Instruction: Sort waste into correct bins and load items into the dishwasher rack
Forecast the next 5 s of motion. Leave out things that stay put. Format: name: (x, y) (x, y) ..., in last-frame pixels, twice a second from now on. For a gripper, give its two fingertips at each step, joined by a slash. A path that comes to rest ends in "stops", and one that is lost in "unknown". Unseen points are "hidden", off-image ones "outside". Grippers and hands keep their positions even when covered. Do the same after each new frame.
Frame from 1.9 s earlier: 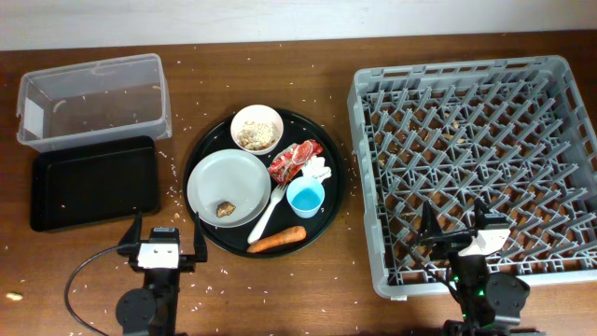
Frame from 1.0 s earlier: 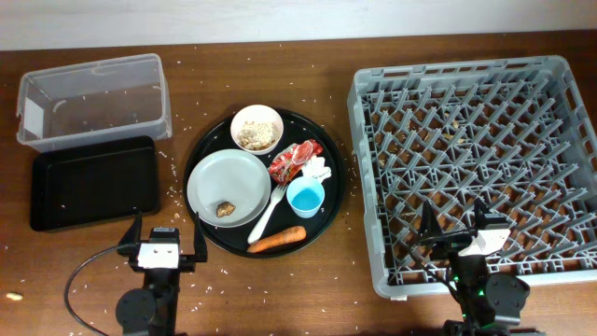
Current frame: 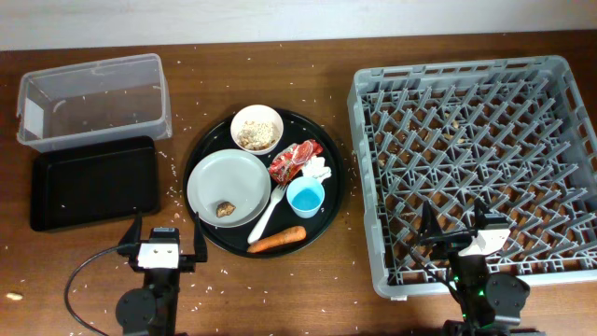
light blue cup: (305, 197) (305, 197) (305, 197) (305, 197) (305, 197) (305, 197) (305, 197) (305, 197) (305, 197) (297, 129) (290, 73)
robot's left gripper: (142, 213)/(194, 214) (142, 213)/(194, 214) (142, 213)/(194, 214) (124, 205)/(182, 202) (123, 101)/(181, 110) (246, 126)/(275, 137) (187, 123)/(214, 122) (182, 125)/(209, 122) (281, 171)/(302, 181) (292, 178)/(292, 178) (277, 65)/(277, 65)
robot's right gripper: (428, 202)/(475, 200) (428, 202)/(475, 200) (428, 202)/(475, 200) (458, 182)/(515, 182) (445, 102)/(494, 101) (343, 131)/(382, 123) (310, 180)/(328, 176) (315, 189)/(324, 186) (378, 115)/(405, 116) (378, 115)/(405, 116) (332, 61)/(342, 50)

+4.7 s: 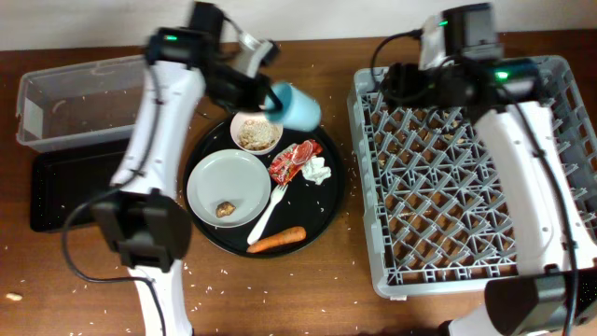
light blue cup: (294, 106) (291, 65) (298, 59) (320, 58) (348, 59) (433, 111) (449, 147) (444, 154) stops
robot's left gripper: (282, 105)/(282, 105) (284, 65)/(284, 65) (288, 55)/(288, 55) (312, 64)/(312, 64) (298, 59)/(300, 59) (206, 75)/(228, 73) (192, 80)/(217, 80) (193, 82)/(218, 82) (223, 97)/(246, 100) (222, 96)/(245, 99) (280, 128)/(298, 134)
robot's right gripper: (381, 84)/(414, 87) (318, 71)/(323, 54) (325, 78)/(318, 53) (316, 78)/(310, 55) (357, 49)/(358, 40) (437, 118)/(459, 122) (434, 142)/(460, 146) (427, 94)/(467, 101) (291, 95)/(316, 95) (276, 115)/(297, 116) (373, 69)/(396, 79)

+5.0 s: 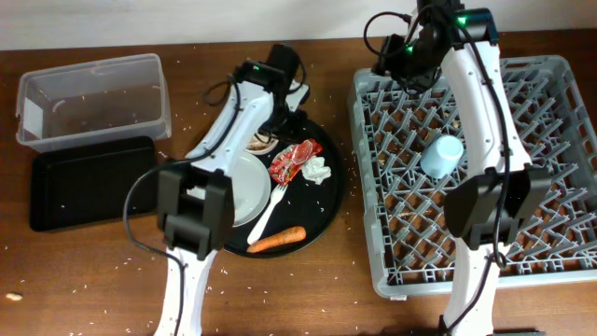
pink bowl: (257, 129) (258, 130) (184, 97) (143, 142) (104, 175) (78, 158) (69, 154) (71, 155) (88, 152) (94, 148) (105, 138)
rice leftovers: (257, 135) (258, 135) (181, 104) (136, 150) (99, 189) (91, 199) stops
robot's left gripper: (281, 132)/(297, 137) (282, 135)/(282, 135) (208, 92)/(208, 92) (131, 146)/(131, 146) (111, 168)/(111, 168) (70, 154)/(70, 154) (58, 149)/(58, 149) (55, 150)/(55, 150) (74, 144)/(74, 144) (97, 142)/(97, 142) (96, 130)/(96, 130)
robot's right gripper: (373, 70)/(396, 80) (376, 72)/(399, 81) (377, 74)/(400, 83) (377, 75)/(401, 83) (377, 78)/(401, 87) (369, 80)/(393, 88) stops

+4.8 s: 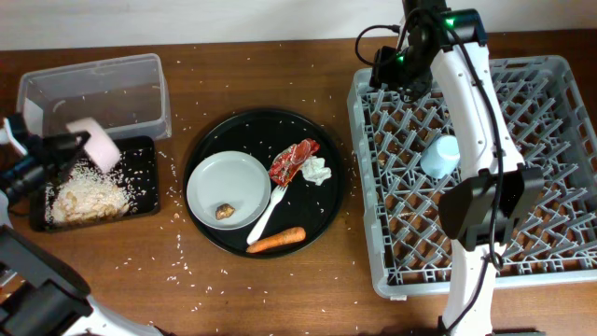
pink bowl: (94, 145) (120, 127) (128, 126) (144, 101) hidden hidden hidden (281, 135) (281, 135) (280, 129) (420, 82)
robot's left gripper: (90, 134)/(90, 134) (121, 122)/(121, 122) (123, 116)/(123, 116) (123, 101)/(123, 101) (286, 107)/(286, 107) (295, 127)/(297, 129) (235, 101)/(257, 102) (186, 104)/(212, 100) stops
robot's right gripper: (371, 83)/(396, 89) (373, 84)/(398, 90) (373, 84)/(399, 89) (374, 86)/(400, 91) (378, 85)/(403, 91) (379, 85)/(404, 90) (345, 83)/(370, 86) (293, 119)/(316, 118) (296, 135)/(311, 135) (304, 132)/(304, 132) (432, 72)/(432, 72)

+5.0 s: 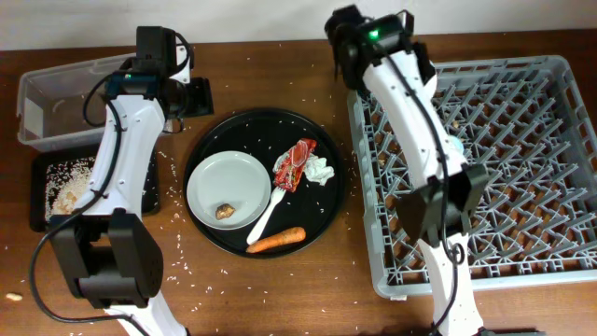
pink bowl: (420, 82) (421, 86) (401, 96) (389, 115) (382, 127) stops
grey plate: (229, 189) (229, 189) (229, 189) (229, 189) (228, 189) (228, 188) (212, 171) (160, 164) (118, 149) (119, 140) (143, 130)
brown food scrap: (225, 212) (225, 212) (225, 212) (225, 212) (225, 211) (224, 209) hidden (127, 181) (109, 172) (110, 169) (108, 188)
red wrapper: (294, 165) (294, 165) (294, 165) (294, 165) (292, 163) (289, 158) (284, 155) (279, 153) stops
robot's left gripper: (182, 104)/(209, 100) (177, 100)/(205, 96) (173, 100)/(201, 95) (171, 100)/(203, 96) (232, 153)/(254, 156) (260, 174)/(279, 180) (260, 184)/(260, 184) (231, 152)/(231, 152) (127, 128)/(127, 128) (118, 129)/(118, 129) (101, 129)/(101, 129)
robot's right gripper: (432, 72)/(432, 72) (430, 80)/(430, 79) (408, 107)/(414, 103) (355, 85)/(397, 74) (320, 94)/(359, 87) (357, 86)/(396, 83) stops

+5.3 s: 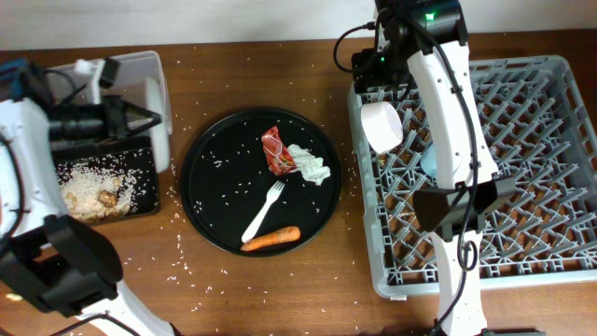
grey plate: (157, 124) (205, 132) (229, 161) (234, 165) (234, 165) (234, 165) (235, 165) (287, 100) (394, 78) (487, 88) (485, 90)
robot's left gripper: (162, 118)/(162, 118) (242, 133)/(242, 133) (259, 167)/(265, 170) (224, 110)/(247, 114) (170, 98)/(203, 98) (170, 98)/(204, 98) (170, 98)/(204, 98) (170, 99)/(204, 98) (170, 92)/(204, 92) (169, 88)/(204, 88) (169, 86)/(203, 86)
robot's right gripper: (360, 85)/(400, 81) (360, 86)/(400, 82) (360, 87)/(400, 83) (324, 87)/(361, 82) (263, 111)/(295, 101) (258, 148)/(279, 144) (271, 158)/(275, 158) (283, 144)/(283, 144) (513, 67)/(513, 67) (539, 56)/(539, 56) (533, 66)/(534, 65)

